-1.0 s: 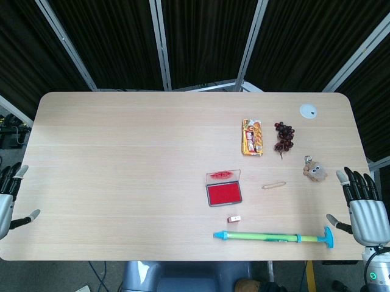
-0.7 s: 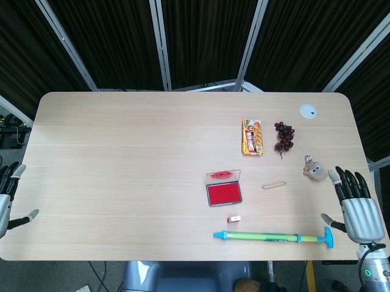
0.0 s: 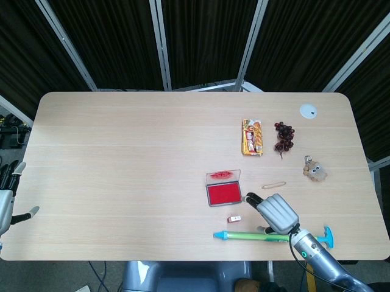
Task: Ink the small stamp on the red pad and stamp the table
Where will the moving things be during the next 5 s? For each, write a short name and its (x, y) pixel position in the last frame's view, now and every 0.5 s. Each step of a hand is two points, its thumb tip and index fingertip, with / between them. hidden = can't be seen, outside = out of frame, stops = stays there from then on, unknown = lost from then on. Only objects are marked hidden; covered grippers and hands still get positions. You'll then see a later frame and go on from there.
small white and red stamp: (234, 219) (234, 219) (234, 219) (234, 219) (233, 219) (235, 200) (232, 193) (231, 194) (235, 195) (246, 198) (252, 204)
right robot hand: (258, 229)/(243, 199) (249, 228)/(236, 209) (243, 226)/(233, 212) (239, 224)/(232, 213) (236, 223)/(232, 213) (237, 204)/(235, 196) (234, 196)/(232, 189) (232, 197)/(229, 190) (237, 199)/(234, 192) (248, 201)/(246, 194) (256, 207)/(253, 201)

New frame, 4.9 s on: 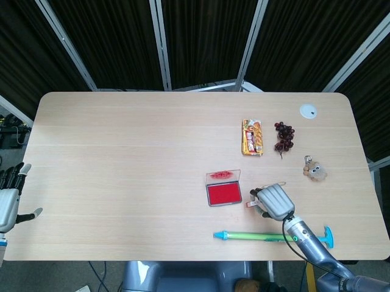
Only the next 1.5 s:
right robot hand: (255, 207)/(253, 200) (257, 209)/(254, 202) (257, 210)/(250, 197) (279, 209)/(274, 181)

